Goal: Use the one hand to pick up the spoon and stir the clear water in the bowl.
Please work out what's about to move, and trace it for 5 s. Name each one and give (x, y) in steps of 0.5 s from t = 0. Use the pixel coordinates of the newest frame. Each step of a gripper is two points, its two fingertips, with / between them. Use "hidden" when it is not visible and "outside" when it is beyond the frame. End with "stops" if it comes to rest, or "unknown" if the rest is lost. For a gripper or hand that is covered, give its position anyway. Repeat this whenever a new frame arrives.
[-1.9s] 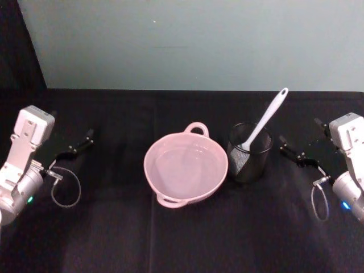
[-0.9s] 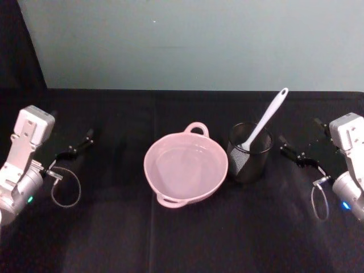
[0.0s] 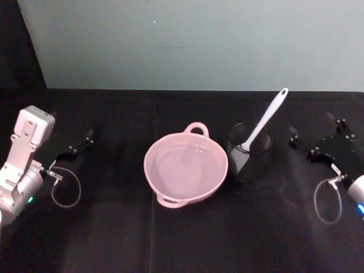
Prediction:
white spatula spoon: (258, 132) (258, 132) (258, 132) (258, 129) (258, 122) (259, 115) (259, 99) (257, 87) (257, 88) (234, 95) (210, 102)
robot's right gripper: (290, 130)/(325, 116) (269, 110)/(298, 106) (261, 94)/(285, 99) (266, 95)/(279, 100) (271, 97)/(274, 98) (269, 83)/(273, 83) (262, 61)/(267, 60) (257, 49)/(262, 47) (257, 49)/(262, 47) (256, 49)/(261, 47) (221, 45)/(225, 43)

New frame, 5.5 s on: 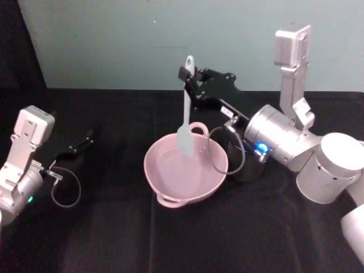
white spatula spoon: (187, 109) (176, 131) (166, 135) (172, 124) (192, 123) (190, 136) (175, 138) (173, 127) (176, 126) (172, 134) (168, 143)
robot's right gripper: (182, 72)/(186, 70) (168, 101)/(172, 98) (152, 104)/(156, 101) (163, 90)/(167, 88) (191, 92)/(195, 89) (193, 103)/(197, 100) (163, 111)/(167, 108) (162, 93)/(166, 91) (186, 89)/(190, 87) (193, 103)/(197, 100) (162, 112)/(166, 109)

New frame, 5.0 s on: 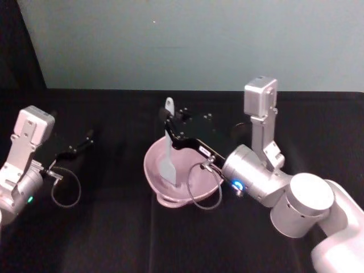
white spatula spoon: (168, 143) (165, 129) (186, 121) (197, 129) (175, 136) (167, 126) (175, 127) (187, 132) (193, 133) (191, 128) (188, 123)
robot's right gripper: (162, 112)/(166, 109) (157, 95)/(161, 93) (185, 86)/(189, 84) (197, 95)/(201, 93) (168, 108)/(172, 106) (156, 94)/(160, 91) (176, 85)/(180, 83) (194, 94)/(198, 91) (173, 109)/(177, 106) (150, 105)/(154, 102) (165, 88)/(169, 86)

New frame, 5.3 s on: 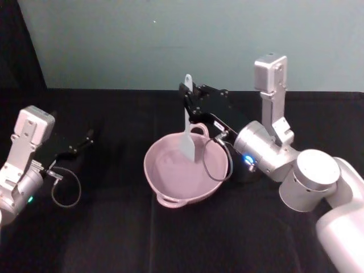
white spatula spoon: (187, 120) (173, 134) (160, 143) (160, 130) (180, 120) (192, 128) (176, 138) (163, 134) (171, 134) (180, 133) (187, 126)
robot's right gripper: (182, 89)/(186, 86) (183, 102)/(187, 100) (146, 114)/(150, 111) (146, 99)/(151, 96) (174, 85)/(178, 83) (188, 97)/(192, 95) (165, 110)/(169, 108) (150, 100)/(154, 97) (169, 89)/(173, 87) (186, 98)/(190, 96) (178, 99)/(182, 97)

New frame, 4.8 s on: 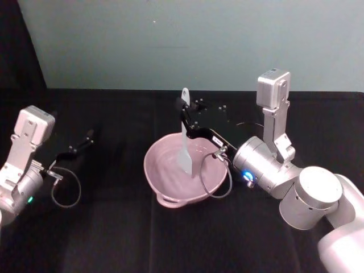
white spatula spoon: (185, 133) (191, 114) (213, 89) (246, 75) (262, 90) (262, 105) (257, 117) (258, 124) (256, 129) (254, 131) (258, 133)
robot's right gripper: (178, 102)/(182, 100) (185, 85)/(189, 82) (212, 50)/(216, 48) (255, 35)/(259, 34) (276, 52)/(281, 52) (277, 69)/(281, 69) (270, 82)/(274, 83) (271, 90)/(275, 90) (266, 94)/(270, 94) (263, 97)/(266, 98) (265, 95)/(276, 97)

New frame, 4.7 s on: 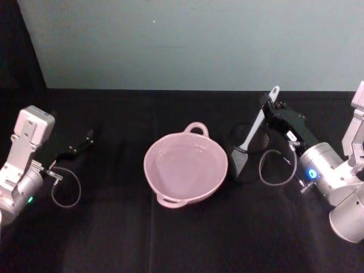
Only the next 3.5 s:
white spatula spoon: (254, 132) (260, 134) stops
robot's right gripper: (264, 98)/(268, 98) (267, 95)/(283, 97) (280, 80)/(308, 84) (299, 85)/(330, 85) (294, 122)/(326, 119) (281, 123)/(312, 118) (275, 121)/(308, 109) (276, 122)/(308, 108)

